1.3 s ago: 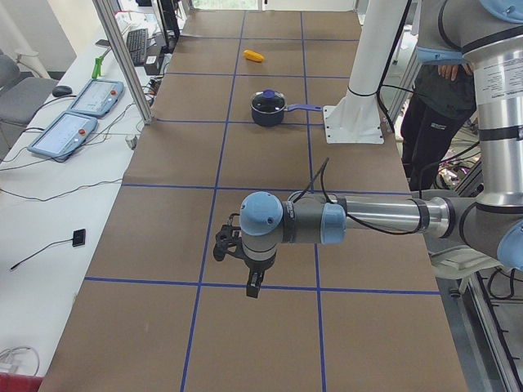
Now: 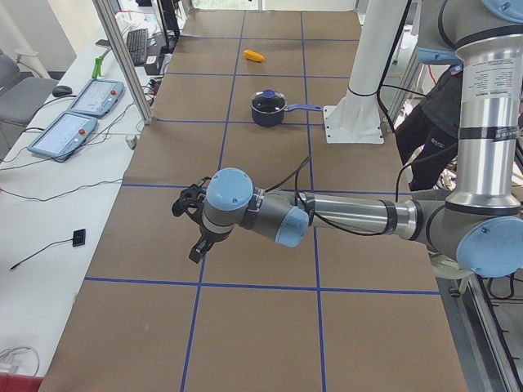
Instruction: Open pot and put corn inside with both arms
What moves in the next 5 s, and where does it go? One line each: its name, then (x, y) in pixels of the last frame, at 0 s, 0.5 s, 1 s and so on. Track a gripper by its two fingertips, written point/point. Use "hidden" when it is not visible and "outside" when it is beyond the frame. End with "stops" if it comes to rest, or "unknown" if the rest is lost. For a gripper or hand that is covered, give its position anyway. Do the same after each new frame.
glass lid with blue knob: (268, 101) (268, 101) (268, 101) (268, 101) (268, 101) (268, 101) (268, 100) (269, 99) (266, 117) (263, 143) (260, 169)
robot's left gripper: (201, 257)/(220, 233) (197, 201)/(214, 181) (213, 156)/(221, 138) (247, 117)/(250, 102) (262, 100)/(263, 86) (266, 100)/(266, 87) (268, 101)/(267, 90) (268, 101)/(268, 92) (273, 94)/(274, 85) (263, 117)/(268, 108) (254, 164)/(263, 154)
robot's right gripper: (253, 3)/outside (244, 11)/(243, 5) (244, 14)/(243, 9) stops

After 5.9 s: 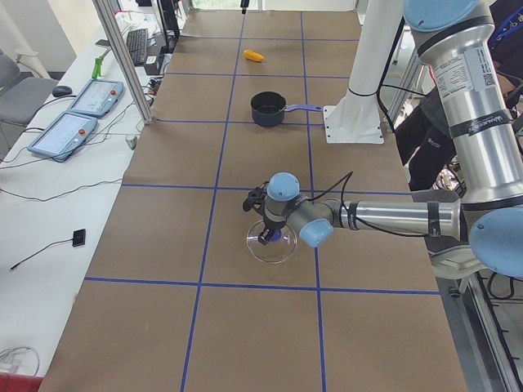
glass lid with blue knob: (271, 241) (272, 250) (273, 257) stops
robot's left gripper: (266, 240)/(276, 227) (267, 255)/(276, 241) (264, 258)/(278, 239) (259, 253)/(272, 232) (238, 249)/(252, 227) (226, 267)/(243, 242) (229, 277)/(238, 248) (227, 273)/(233, 243) stops
robot's right gripper: (246, 15)/(244, 9) (246, 15)/(244, 10) (246, 15)/(244, 10) (246, 15)/(244, 10) (246, 15)/(244, 10) (246, 15)/(244, 10) (249, 16)/(248, 10) (254, 30)/(255, 23) (255, 50)/(257, 42) (250, 59)/(252, 52) (248, 59)/(249, 56)

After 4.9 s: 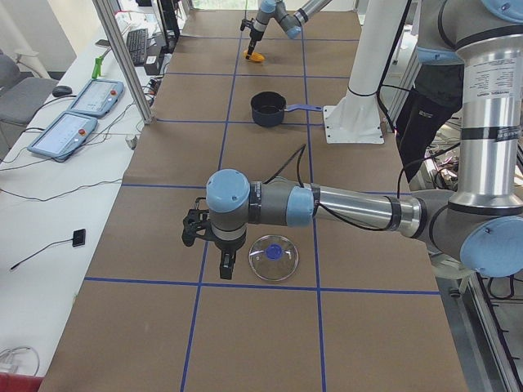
yellow corn cob: (253, 56) (249, 63) (245, 71) (253, 85) (263, 100) (265, 106) (266, 111) stops
robot's left gripper: (228, 273)/(234, 243) (228, 273)/(234, 243) (228, 273)/(234, 243) (229, 274)/(234, 244) (230, 275)/(235, 245) (232, 276)/(236, 246) (232, 276)/(236, 246) (232, 277)/(236, 247) (232, 278)/(237, 248) (236, 281)/(240, 251) (238, 283)/(242, 252)
robot's right gripper: (249, 60)/(250, 55) (243, 59)/(244, 57) (236, 70)/(236, 70) (251, 92)/(251, 92) (255, 97)/(256, 96) (257, 90)/(258, 86) (245, 73)/(246, 65) (239, 44)/(238, 35) (251, 15)/(249, 7) (265, 6)/outside (268, 6)/outside

